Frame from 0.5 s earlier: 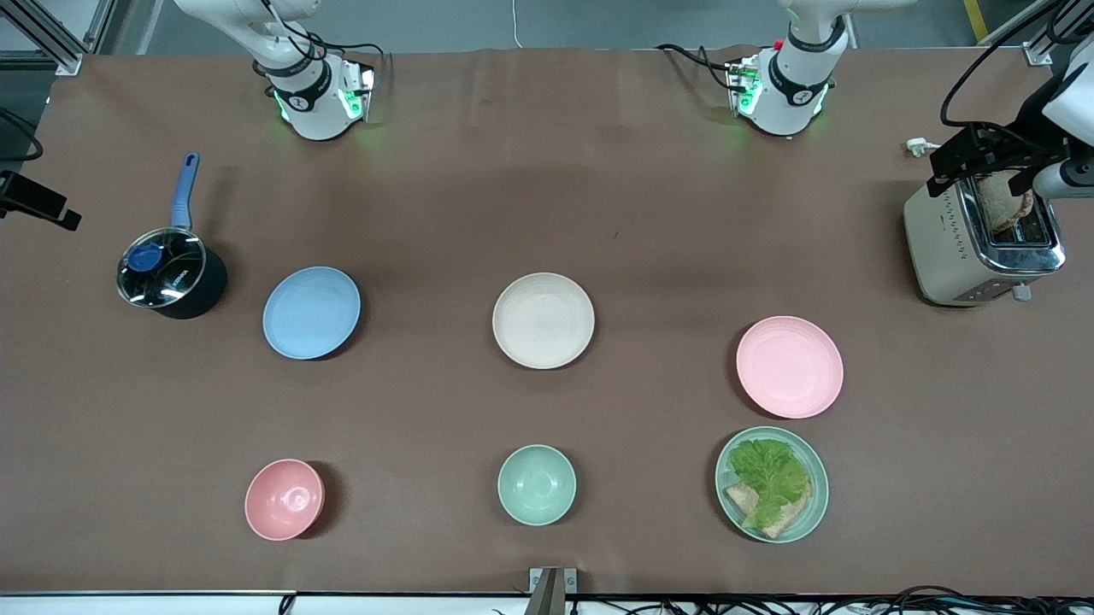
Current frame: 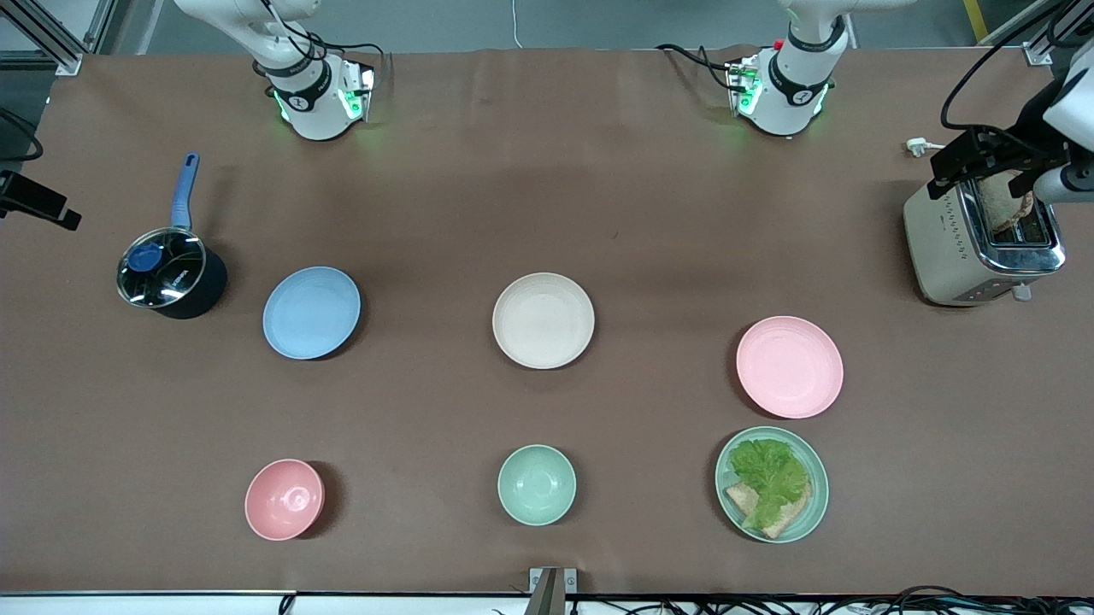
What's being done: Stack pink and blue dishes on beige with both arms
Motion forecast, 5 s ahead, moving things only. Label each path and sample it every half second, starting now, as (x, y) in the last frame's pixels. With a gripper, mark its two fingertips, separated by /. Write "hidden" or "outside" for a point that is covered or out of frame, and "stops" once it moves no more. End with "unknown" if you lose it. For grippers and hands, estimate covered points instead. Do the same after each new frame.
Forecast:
pink plate: (790, 367) (790, 367) (790, 367) (790, 367) (791, 367) (769, 358) (729, 342) (679, 325) (567, 306) (551, 312) (550, 315)
blue plate: (311, 313) (311, 313) (311, 313) (311, 313) (311, 313) (312, 313) (313, 313) (312, 312) (296, 311) (295, 312) (388, 329)
robot's left gripper: (932, 195)/(1005, 194) (934, 293)/(994, 296) (874, 344)/(921, 348) (842, 370)/(874, 372) (834, 371)/(856, 373) (834, 372)/(839, 372) (816, 370)/(818, 370) (727, 325)/(729, 325) (616, 309)/(618, 309) (596, 315)/(599, 315) (591, 319)/(606, 321)
robot's right gripper: (10, 212)/(75, 224) (20, 221)/(86, 228) (140, 301)/(192, 302) (222, 324)/(262, 316) (238, 332)/(271, 320) (252, 332)/(278, 323) (260, 330)/(281, 322) (276, 325)/(281, 324) (250, 319)/(252, 318) (245, 316)/(247, 316) (340, 331)/(343, 331)

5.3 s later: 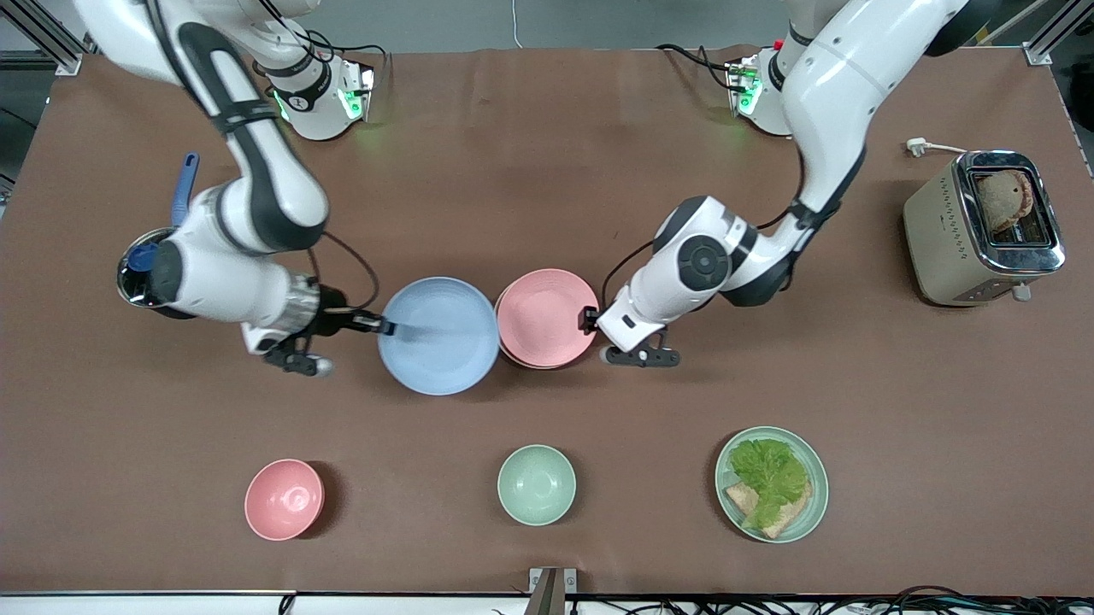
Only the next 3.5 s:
blue plate: (438, 335) (519, 313) (533, 319) (538, 317) stops
robot's left gripper: (587, 330)/(619, 333) (738, 360)/(796, 355) (856, 316)/(933, 311) (919, 208)/(999, 208) (922, 181)/(1002, 181) (922, 171)/(1003, 173) (906, 174)/(982, 179) (906, 178)/(981, 183)
robot's right gripper: (390, 329)/(392, 329) (471, 305)/(474, 305) (488, 309)/(491, 310) (498, 303)/(500, 304) (491, 305)/(501, 307) (465, 316)/(496, 323) (328, 294)/(376, 300) (124, 250)/(185, 269)

